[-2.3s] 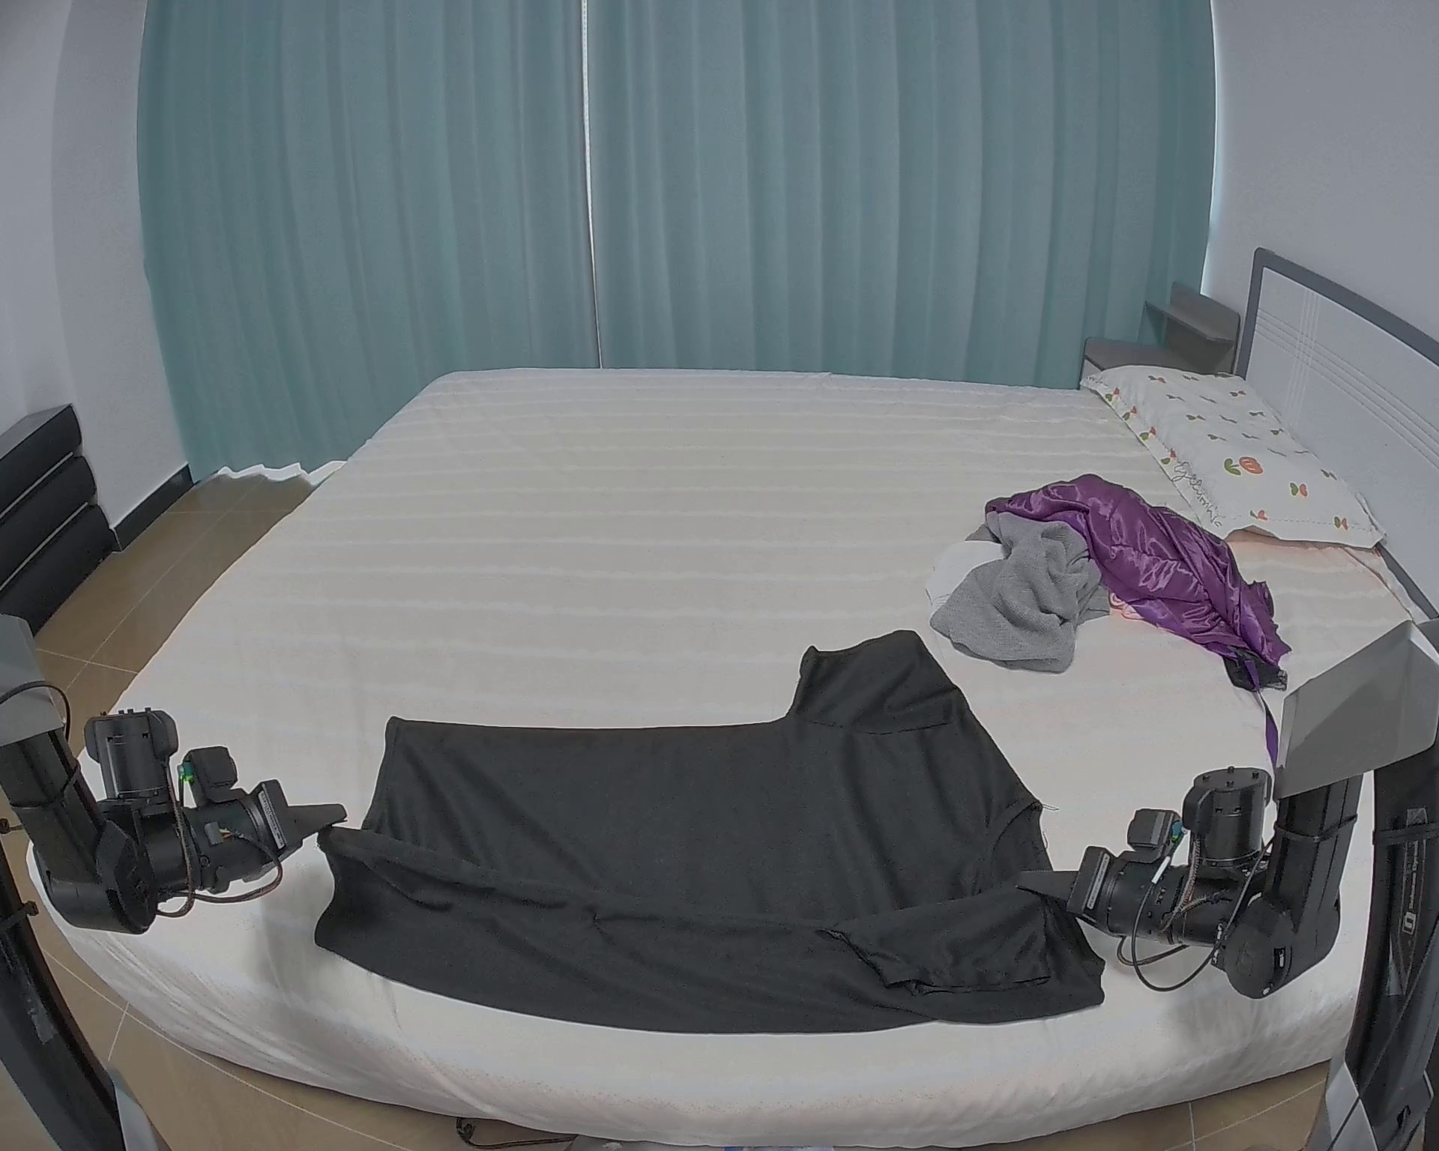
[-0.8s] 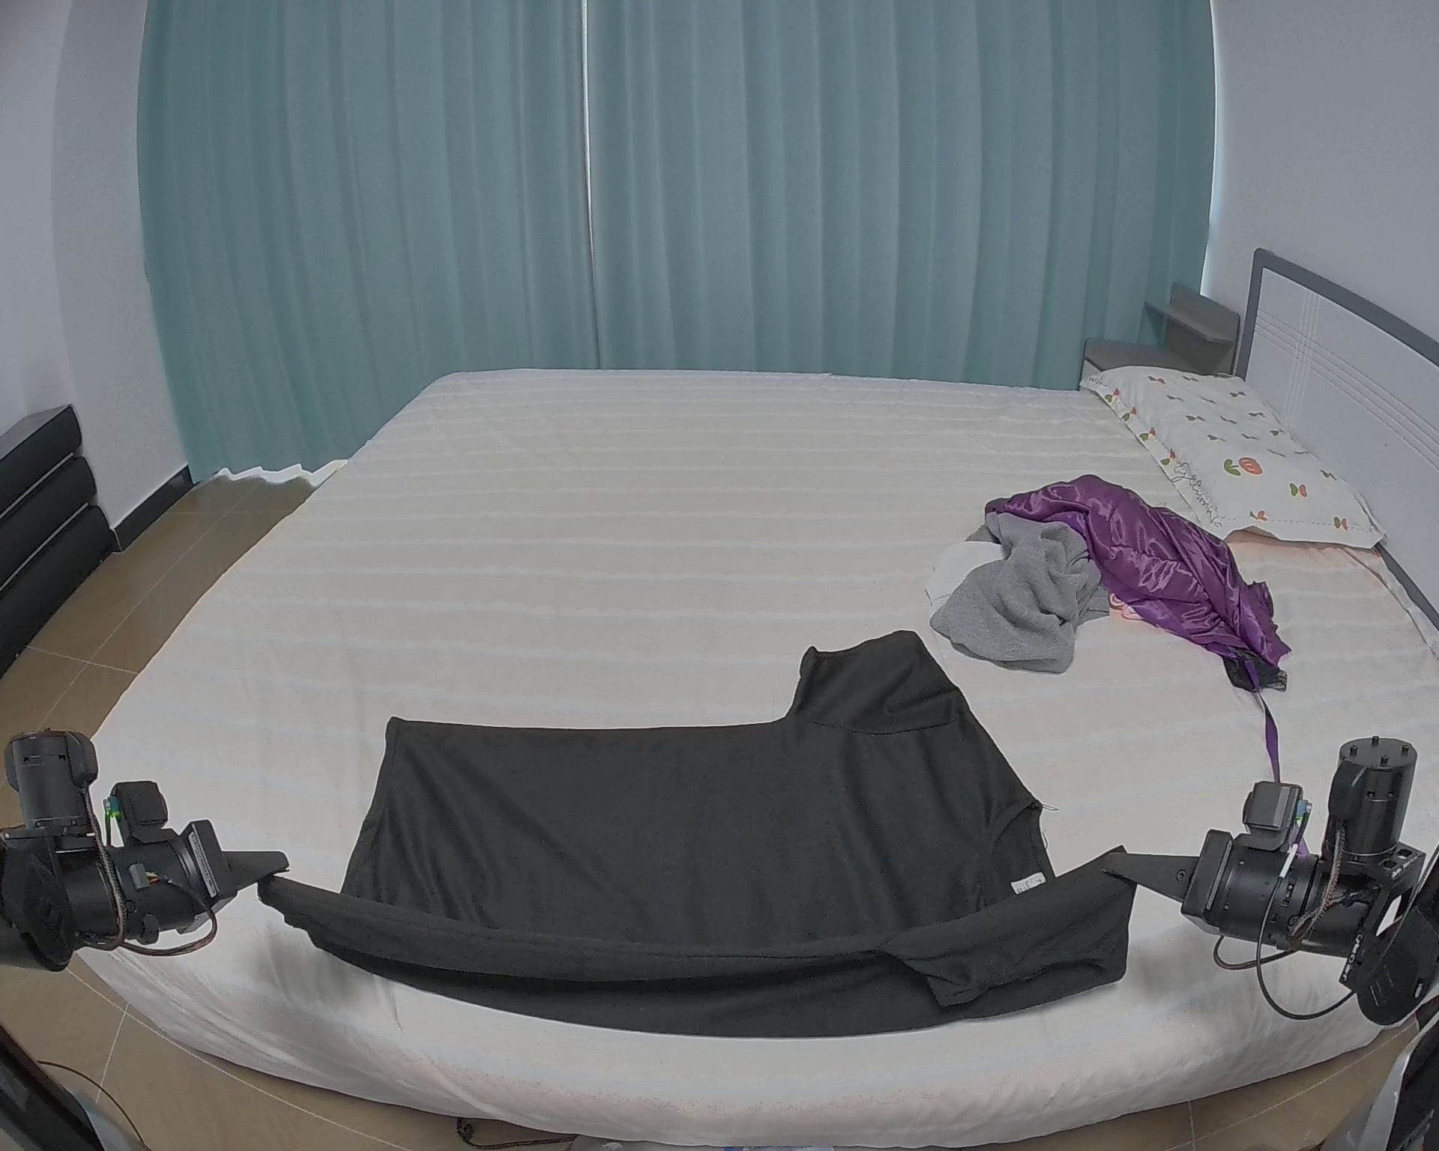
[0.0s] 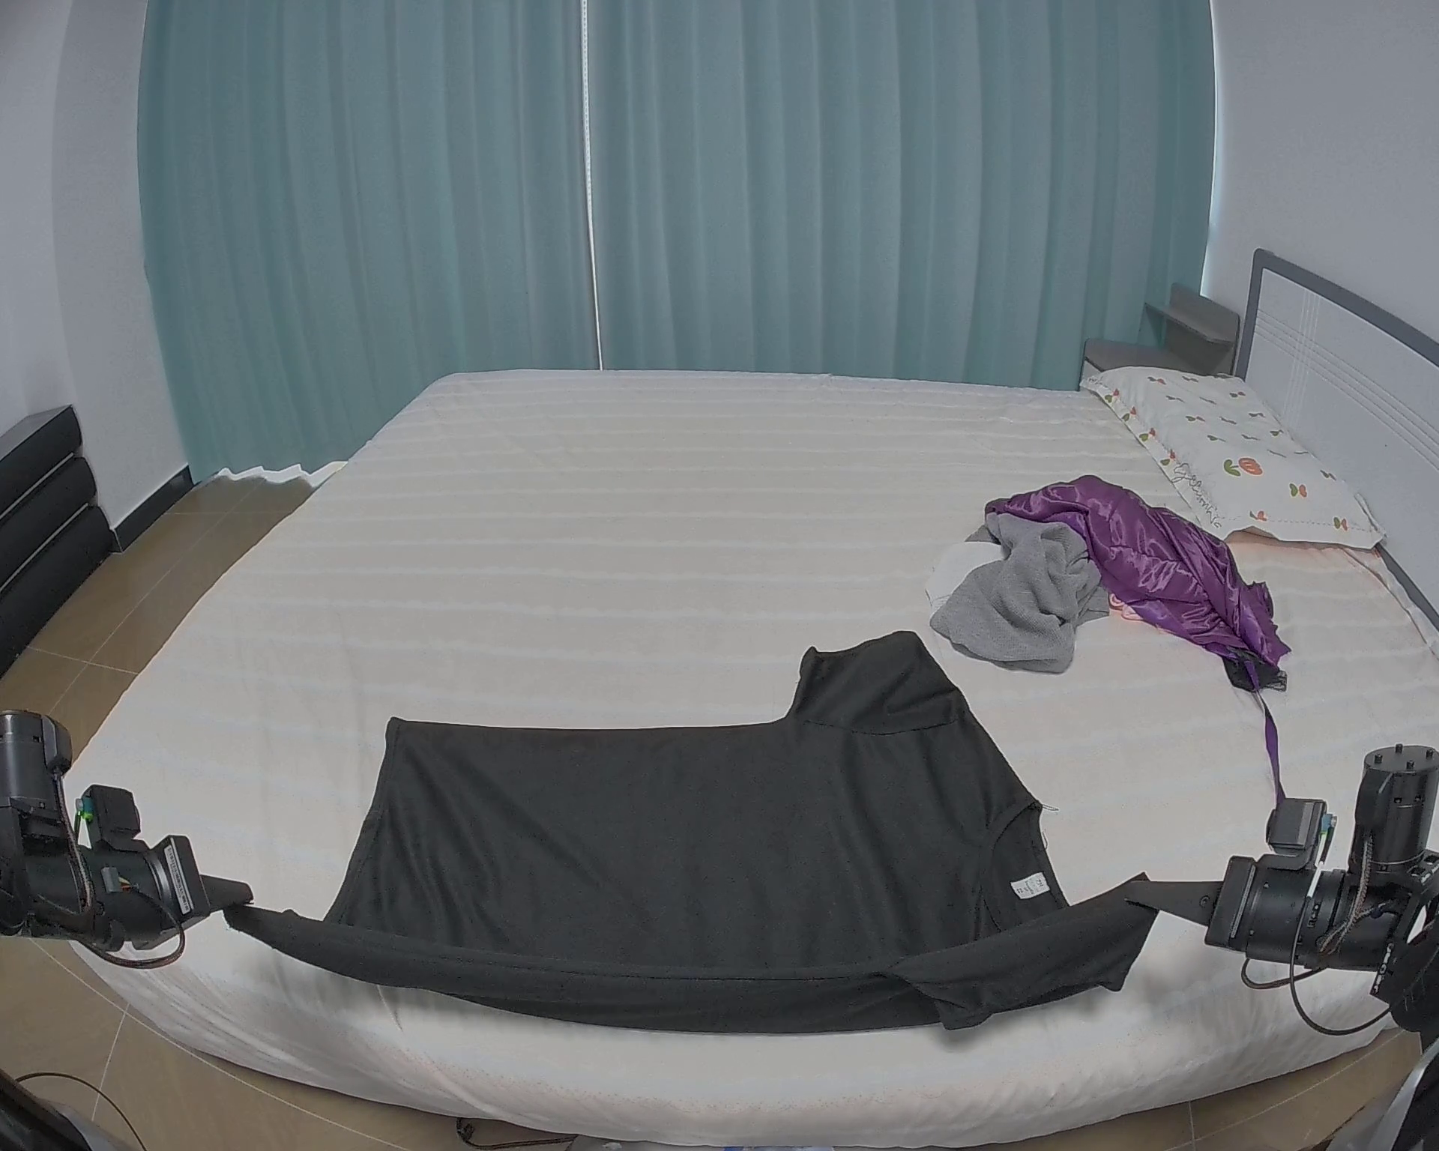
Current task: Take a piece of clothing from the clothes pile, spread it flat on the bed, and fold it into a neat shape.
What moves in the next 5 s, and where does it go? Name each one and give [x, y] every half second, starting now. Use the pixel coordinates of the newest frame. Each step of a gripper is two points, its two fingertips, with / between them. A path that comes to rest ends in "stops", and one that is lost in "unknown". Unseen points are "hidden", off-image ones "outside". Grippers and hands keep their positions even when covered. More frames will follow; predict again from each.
robot's left gripper: [245, 891]/[248, 889] [252, 924]/[256, 923] [282, 917]/[286, 915] [299, 880]/[302, 878] [281, 871]/[285, 869] [292, 872]/[296, 870] [324, 869]/[328, 867] [348, 866]/[354, 863] [319, 896]/[380, 847] [302, 946]/[358, 892] [300, 939]/[350, 875]
robot's right gripper: [1132, 890]/[1135, 892] [1135, 928]/[1138, 929] [1117, 921]/[1120, 922] [1089, 885]/[1092, 886] [1110, 913]/[1113, 914] [1100, 888]/[1103, 890] [1056, 847]/[1059, 849] [1030, 852]/[1036, 855] [1008, 848]/[1062, 899] [999, 884]/[1054, 948] [994, 889]/[1047, 957]

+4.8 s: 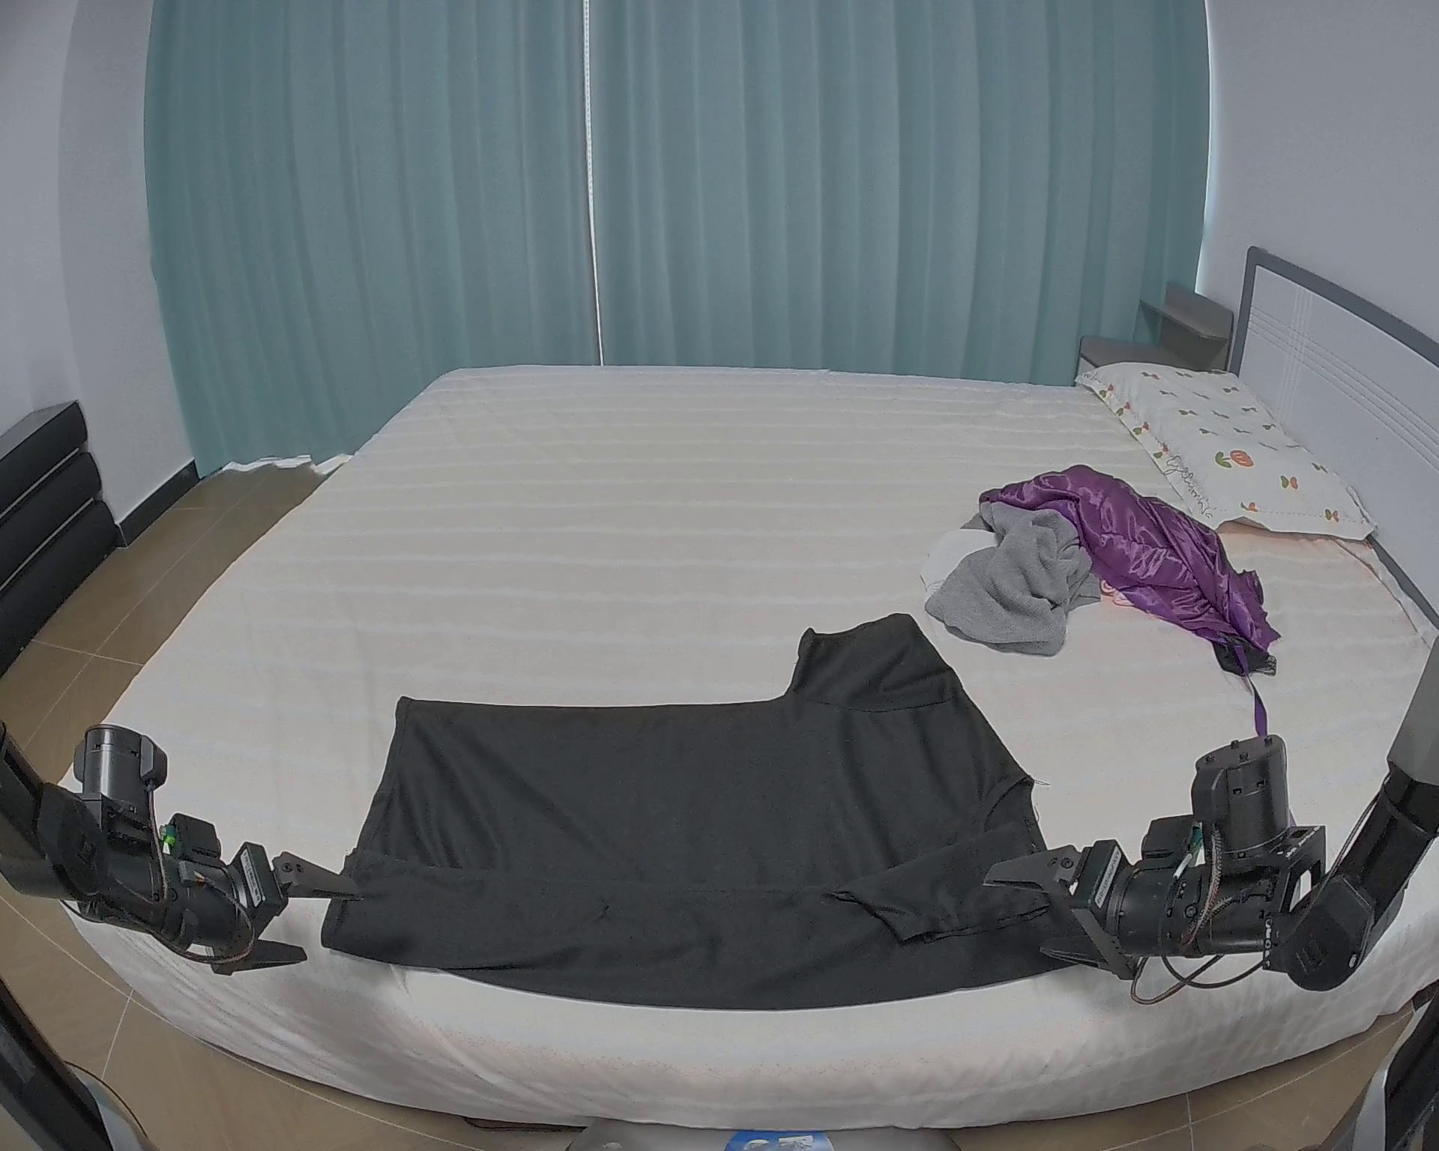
robot's right gripper: [992, 877]/[1046, 943] [993, 882]/[1042, 953] [982, 864]/[1028, 942] [982, 874]/[1029, 949] [993, 850]/[1037, 928] [985, 849]/[1030, 925] [982, 855]/[1030, 931] [984, 852]/[1031, 928] [986, 847]/[1034, 924] [1016, 890]/[1018, 894] [1027, 880]/[1030, 885]

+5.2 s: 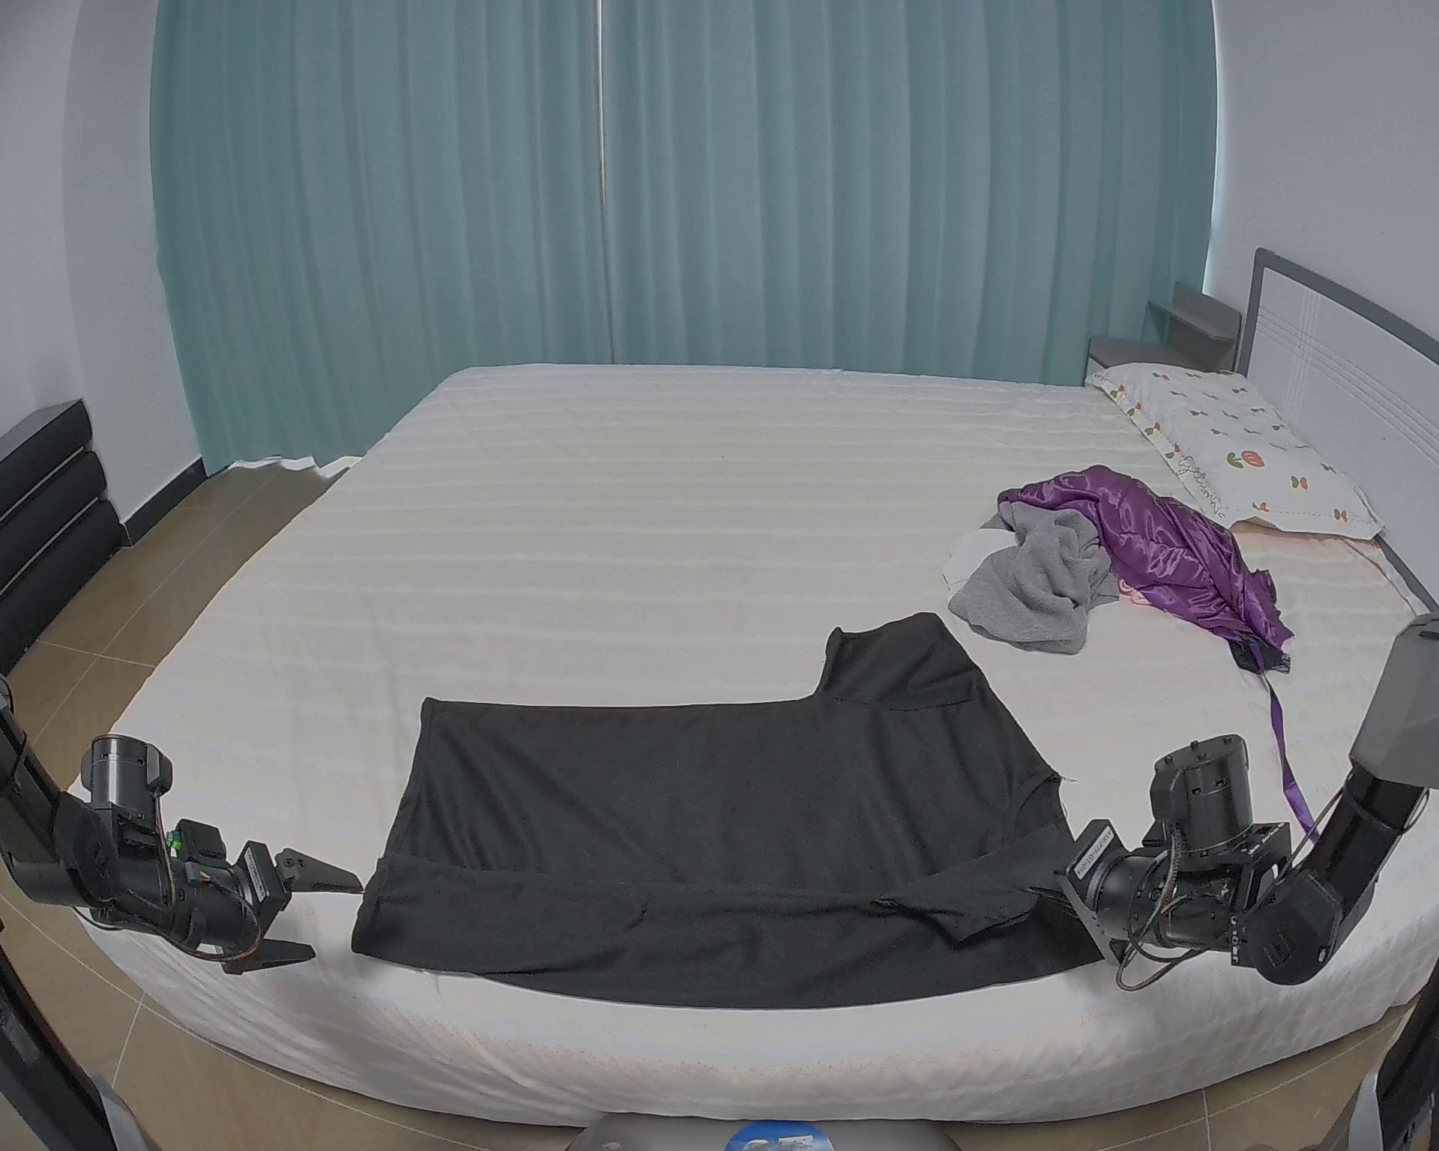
black T-shirt: [753, 834] [753, 834] [753, 834] [749, 841] [726, 854] stops
robot's left gripper: [313, 949]/[359, 885] [312, 949]/[358, 885] [312, 949]/[358, 885] [312, 942]/[355, 872] [312, 941]/[355, 872] [301, 888]/[347, 818] [337, 720]/[385, 651] [386, 709]/[439, 654] [386, 719]/[442, 668] [388, 731]/[442, 681] [411, 716]/[414, 712]
robot's right gripper: [1037, 885]/[1040, 890] [1035, 923]/[1050, 939] [1025, 878]/[1083, 947] [1032, 857]/[1086, 929] [1031, 857]/[1085, 930] [1032, 847]/[1082, 922] [1032, 848]/[1081, 923] stops

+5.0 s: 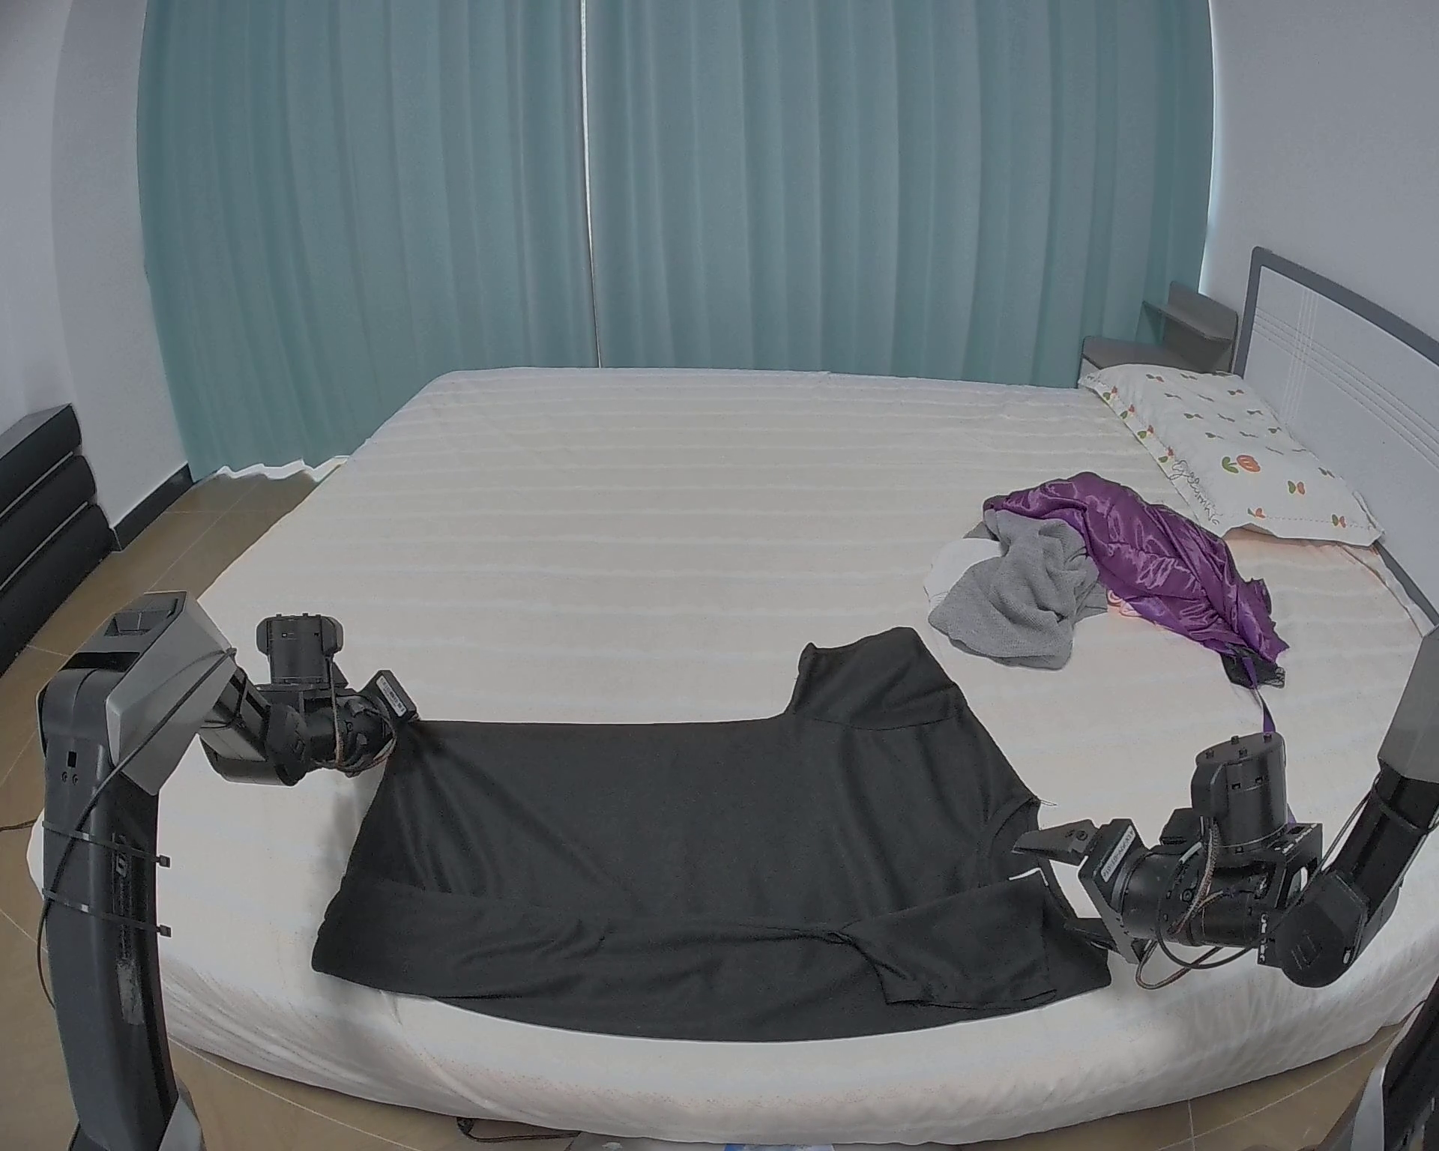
black T-shirt: [726, 856] [726, 854] [726, 854] [726, 854] [726, 854] [725, 856] [722, 860] [718, 864] [717, 880] [717, 904] [718, 911]
robot's left gripper: [411, 716]/[414, 712] [405, 697]/[408, 693] [405, 699]/[408, 695] [406, 706]/[408, 702] [407, 707]/[409, 703] [400, 695]/[403, 690] [391, 677]/[394, 673] [390, 701]/[393, 697] [380, 711]/[384, 707] [371, 759]/[374, 755] [377, 828]/[381, 825]
robot's right gripper: [1021, 848]/[1071, 922] [990, 738]/[1044, 805] [933, 672]/[994, 718] [909, 668]/[971, 703] [941, 684]/[949, 689] [960, 659]/[963, 662] [970, 636]/[973, 639] [983, 670]/[986, 673] [1006, 703]/[1010, 706] [1029, 767]/[1032, 771] [1035, 843]/[1039, 845]

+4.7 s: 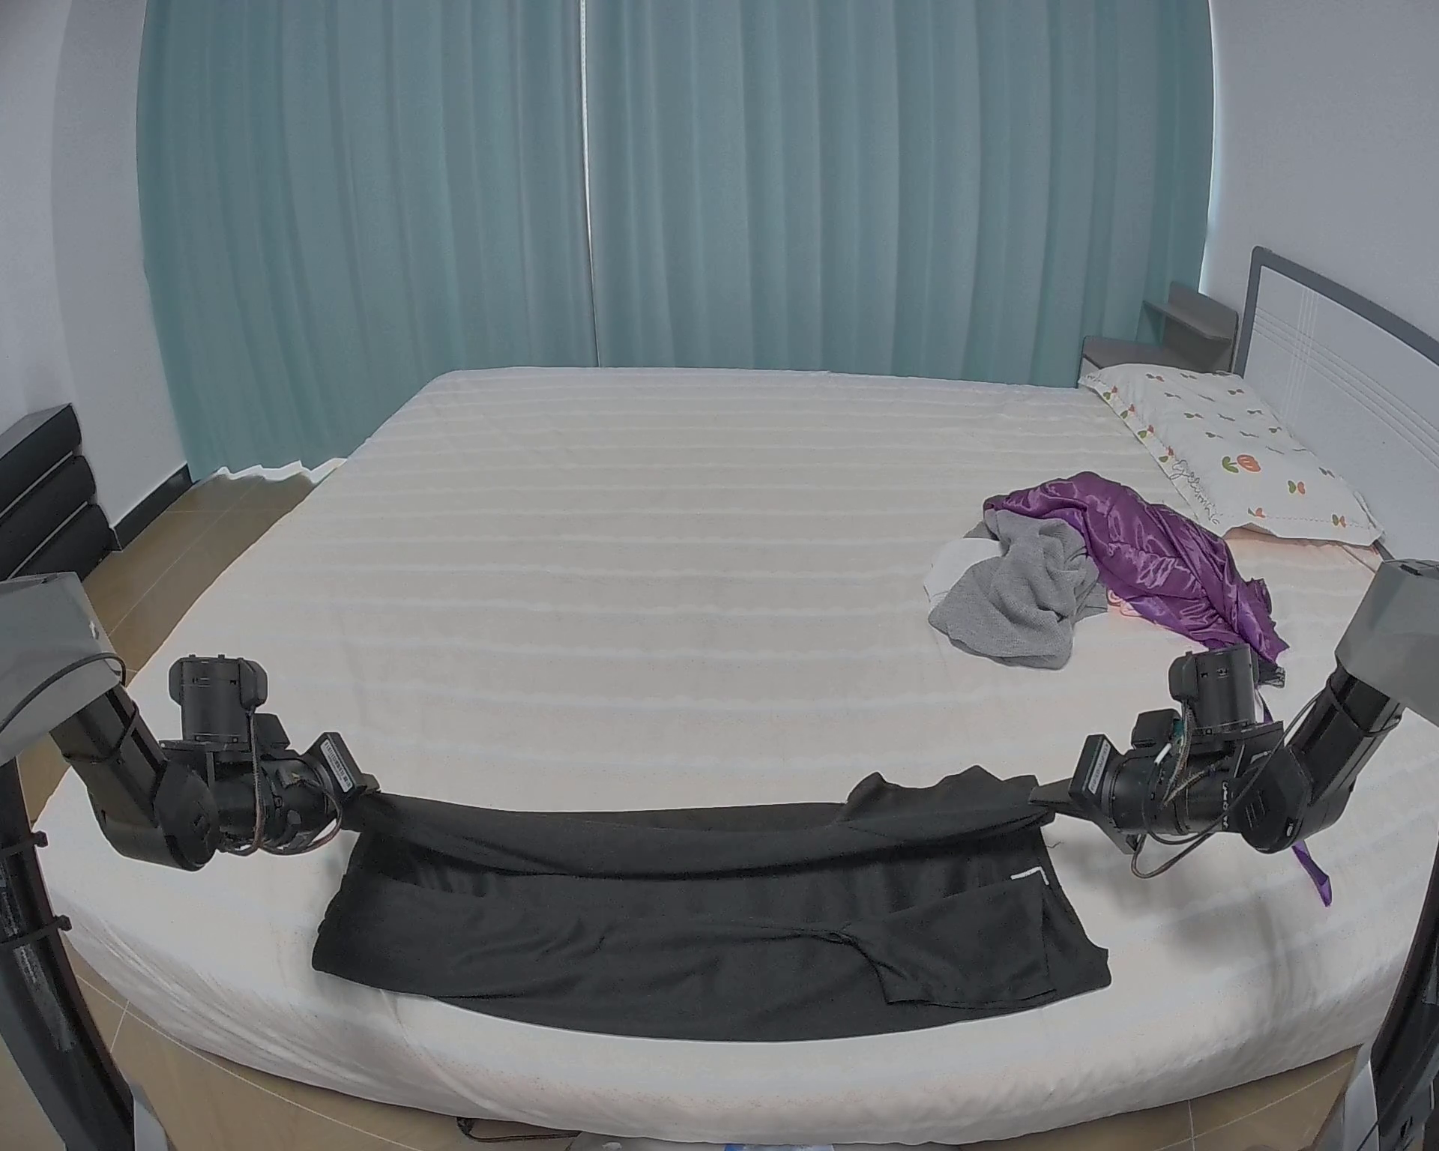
robot's left gripper: [369, 785]/[373, 781] [369, 855]/[395, 837] [339, 803]/[392, 737] [364, 812]/[417, 746] [388, 812]/[439, 738] [438, 865]/[499, 802] [401, 876]/[471, 818] [345, 853]/[418, 797] [323, 859]/[402, 809] [364, 848]/[369, 845] [360, 854]/[365, 851]
robot's right gripper: [1036, 797]/[1039, 800] [1022, 846]/[1038, 856] [992, 748]/[1045, 805] [980, 722]/[1018, 798] [989, 752]/[1025, 829] [984, 761]/[1021, 837] [984, 764]/[1021, 840] [990, 758]/[1028, 834] [1002, 751]/[1043, 828] stops

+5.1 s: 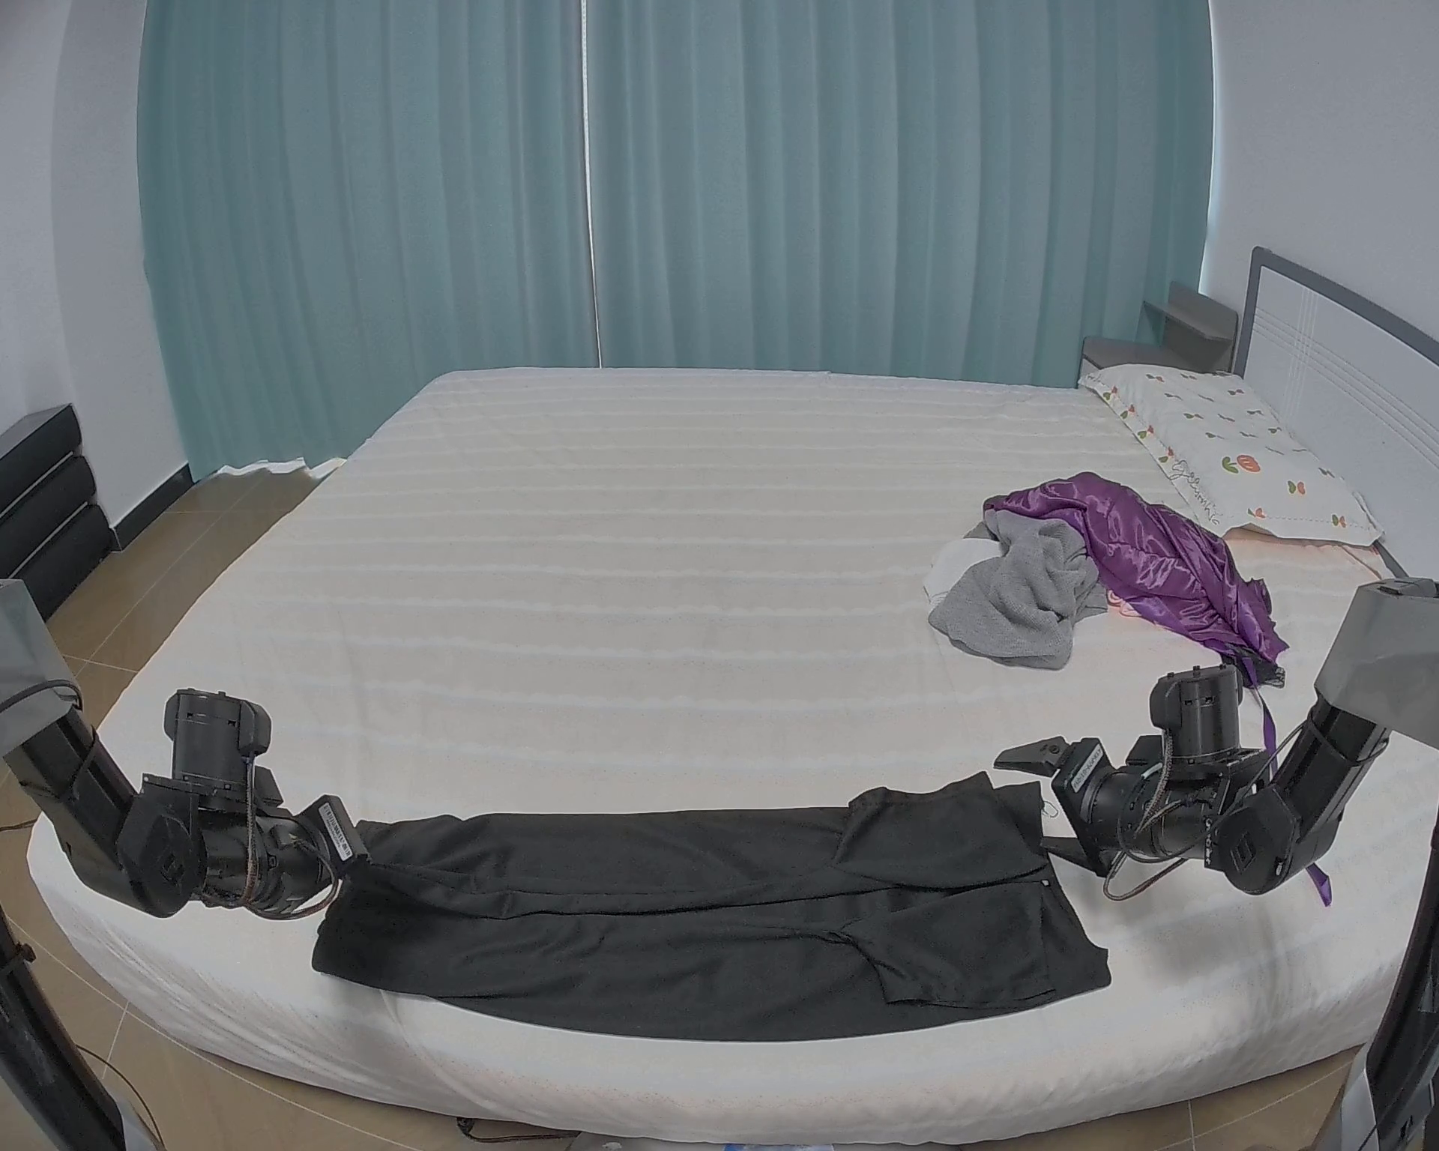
black T-shirt: [719, 913] [719, 913] [719, 913] [719, 913] [719, 913] [719, 913] [719, 913] [719, 913] [719, 913] [715, 897] [708, 862]
robot's left gripper: [360, 858]/[365, 854] [320, 893]/[378, 851] [320, 900]/[391, 838] [326, 903]/[397, 838] [330, 899]/[402, 835] [345, 903]/[394, 862] [356, 869]/[360, 866] [353, 858]/[358, 854] [351, 854]/[355, 851] [342, 801]/[346, 797] [348, 670]/[351, 665]
robot's right gripper: [1000, 763]/[1045, 841] [1014, 775]/[1065, 853] [1008, 782]/[1061, 858] [1010, 783]/[1065, 858] [1006, 785]/[1061, 860] [1006, 785]/[1061, 860] [1003, 801]/[1063, 873] [993, 815]/[1056, 883] [1020, 846]/[1028, 853] [1032, 809]/[1037, 814] [1026, 657]/[1029, 663]

